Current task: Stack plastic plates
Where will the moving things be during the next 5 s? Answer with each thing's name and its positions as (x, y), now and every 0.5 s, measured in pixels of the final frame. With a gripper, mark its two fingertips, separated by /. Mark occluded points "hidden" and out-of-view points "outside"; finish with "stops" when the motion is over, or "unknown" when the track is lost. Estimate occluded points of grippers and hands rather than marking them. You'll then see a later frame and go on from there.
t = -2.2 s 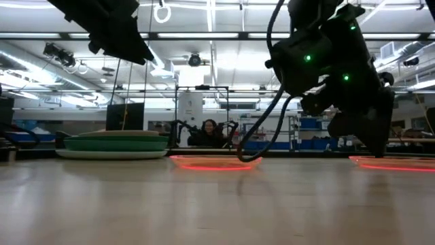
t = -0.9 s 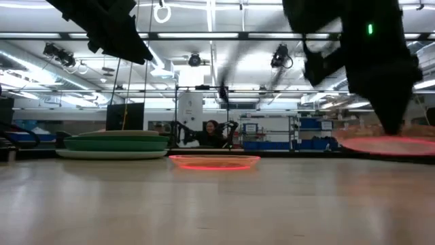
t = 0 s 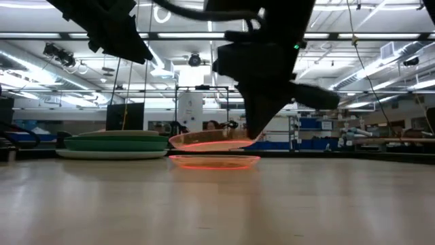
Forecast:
translucent orange plate: (215, 141) (208, 150) (207, 154) (206, 158) stops
translucent orange plate: hidden hidden hidden hidden hidden hidden hidden hidden hidden (208, 119) (206, 145)
robot's left gripper: (145, 61)/(152, 58) (145, 61)/(152, 58) (145, 61)/(153, 57) (144, 50)/(151, 44) (143, 42)/(149, 34) (158, 22)/(164, 14) (160, 20)/(168, 13) (156, 12)/(161, 4) (136, 1)/outside outside outside
robot's right gripper: (252, 137)/(252, 137) (240, 148)/(240, 148) (239, 150)/(236, 148) (262, 112)/(255, 108) outside outside outside outside (410, 82)/(410, 82) (229, 117)/(229, 117) (230, 145)/(230, 145)

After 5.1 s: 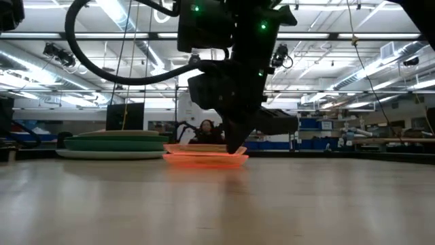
translucent orange plate: (205, 160) (205, 160) (205, 160) (205, 160) (205, 160) (199, 141) (184, 95) (162, 109) (140, 123) (122, 134) (122, 135)
translucent orange plate: (206, 161) (206, 161) (206, 161) (206, 161) (206, 161) (199, 142) (184, 97) (162, 110) (140, 124) (122, 136) (122, 137)
translucent orange plate: (205, 150) (206, 159) (206, 159) (206, 159) (206, 159) (199, 140) (184, 94) (162, 108) (140, 122) (122, 133) (122, 135)
robot's left gripper: outside outside outside (191, 126)/(185, 132) (202, 153)/(203, 166) (206, 159)/(208, 163) (198, 86)/(198, 86) (144, 117)/(144, 117) (137, 137)/(138, 138) (135, 125)/(144, 127) (140, 70)/(148, 65)
robot's right gripper: (231, 150)/(230, 150) (231, 133)/(222, 126) (309, 96)/(301, 87) (294, 67)/(296, 66) (289, 64)/(291, 62) (285, 63)/(288, 62) (292, 35)/(293, 37) (289, 31)/(290, 34) (274, 34)/(276, 35) (241, 45)/(245, 46) (193, 38)/(198, 43)

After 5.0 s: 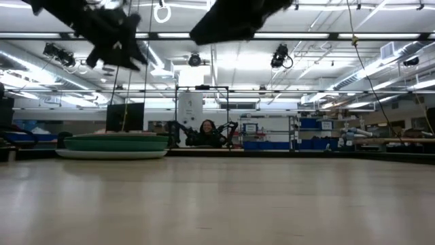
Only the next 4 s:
robot's left gripper: (140, 70)/(148, 65) (144, 19)/(144, 7) (125, 31)/(123, 26) (118, 47)/(118, 47) (116, 45)/(115, 44) stops
robot's right gripper: (193, 38)/(198, 43) (242, 70)/(244, 73) (303, 55)/(303, 55) (334, 53)/(334, 53) (338, 46)/(337, 48) stops

